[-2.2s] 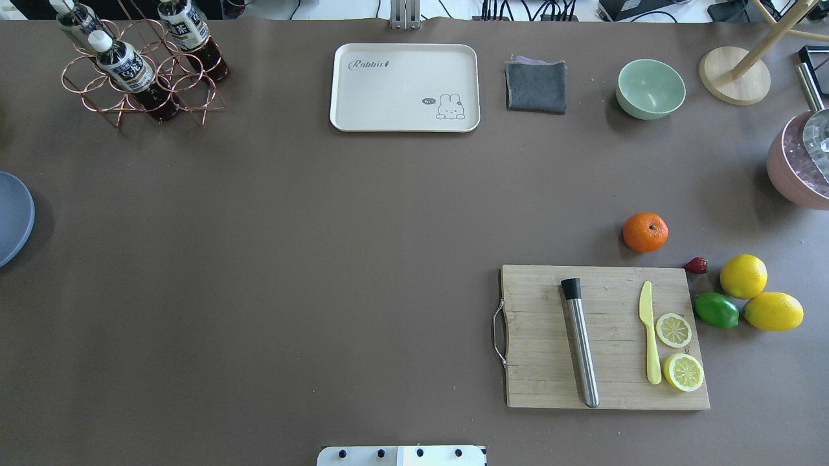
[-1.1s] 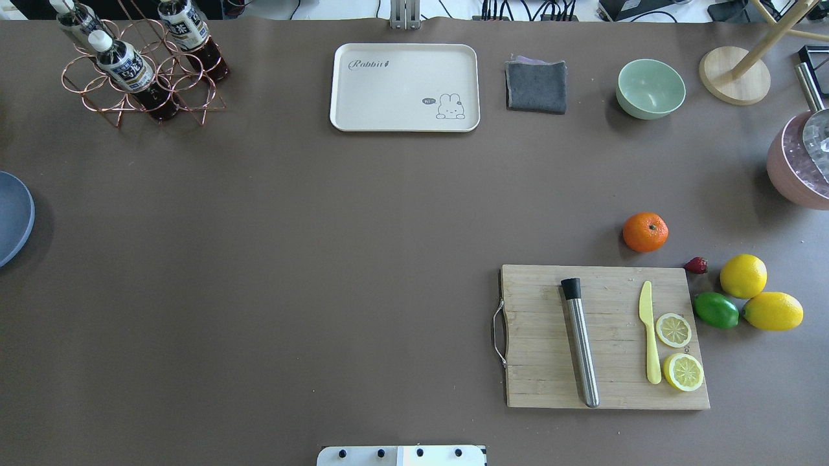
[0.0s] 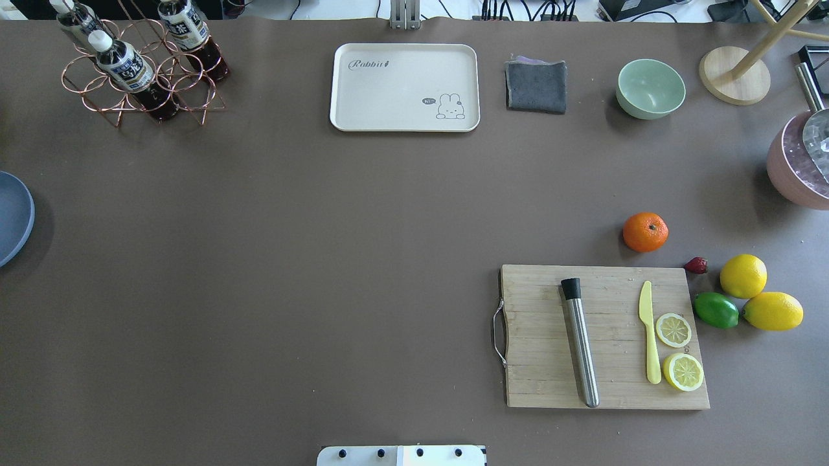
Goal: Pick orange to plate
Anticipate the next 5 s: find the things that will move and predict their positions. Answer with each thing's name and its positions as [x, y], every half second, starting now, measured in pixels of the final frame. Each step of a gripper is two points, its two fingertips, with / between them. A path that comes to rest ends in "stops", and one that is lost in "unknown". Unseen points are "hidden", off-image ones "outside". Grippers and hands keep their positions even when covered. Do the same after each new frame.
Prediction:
blue plate: [0, 221] [0, 219] [11, 204] [93, 194] [197, 208] [277, 230] [358, 252] [402, 264] stops
robot's left gripper: outside outside outside [22, 176]/[23, 176] [160, 207]/[162, 207] [288, 243]/[290, 243] [337, 263]/[339, 263] [339, 267]/[343, 266] [319, 267]/[355, 262] stops
robot's right gripper: outside outside outside outside [792, 226]/outside [714, 224]/[755, 219] [652, 229]/[694, 225] [624, 237]/[667, 232] [625, 243]/[669, 234] [631, 238]/[675, 226] [619, 237]/[662, 225]

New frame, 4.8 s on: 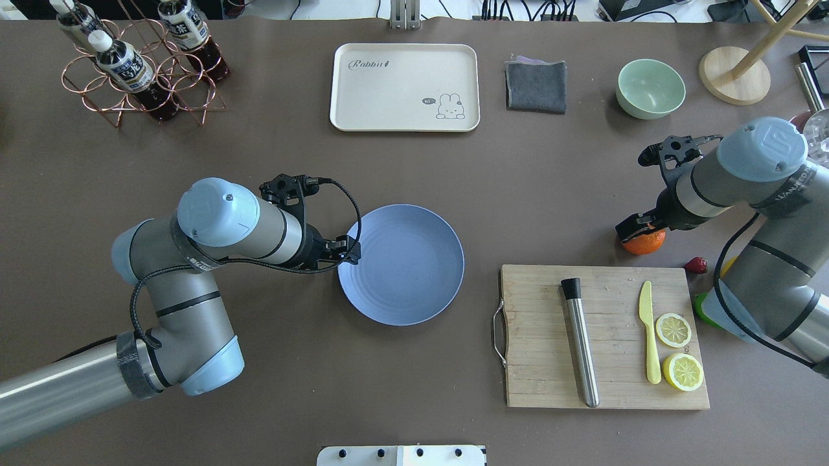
orange: [642, 234] [641, 232] [604, 234] [504, 245] [427, 258] [401, 267] stops
robot's left gripper: [317, 264]/[354, 259] [316, 263]/[353, 258] [301, 253]/[338, 248] [194, 206]/[231, 205] [108, 173]/[143, 175] [96, 174]/[131, 176] [95, 175]/[132, 178] [88, 169]/[125, 171] [15, 146]/[54, 151] outside outside
robot's right gripper: [624, 237]/[667, 225] [618, 237]/[659, 226] [604, 222]/[640, 213] [489, 231]/[528, 227] [399, 255]/[439, 255] [381, 265]/[420, 265] [372, 263]/[421, 263] [408, 242]/[460, 242] [573, 191]/[625, 186] [795, 177]/outside outside

